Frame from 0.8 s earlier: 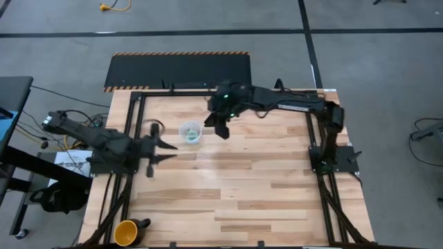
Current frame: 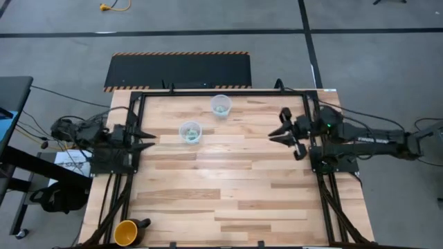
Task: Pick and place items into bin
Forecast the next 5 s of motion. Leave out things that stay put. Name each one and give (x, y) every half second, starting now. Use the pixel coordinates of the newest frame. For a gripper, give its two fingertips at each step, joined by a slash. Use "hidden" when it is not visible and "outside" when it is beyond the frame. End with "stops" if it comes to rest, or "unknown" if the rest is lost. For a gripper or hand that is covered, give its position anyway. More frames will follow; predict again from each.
robot's left gripper: (155, 136)/(155, 142) (167, 147)/(166, 152) (170, 149)/(170, 154) stops
robot's right gripper: (269, 138)/(268, 135) (276, 149)/(275, 146) (276, 154)/(275, 152) stops

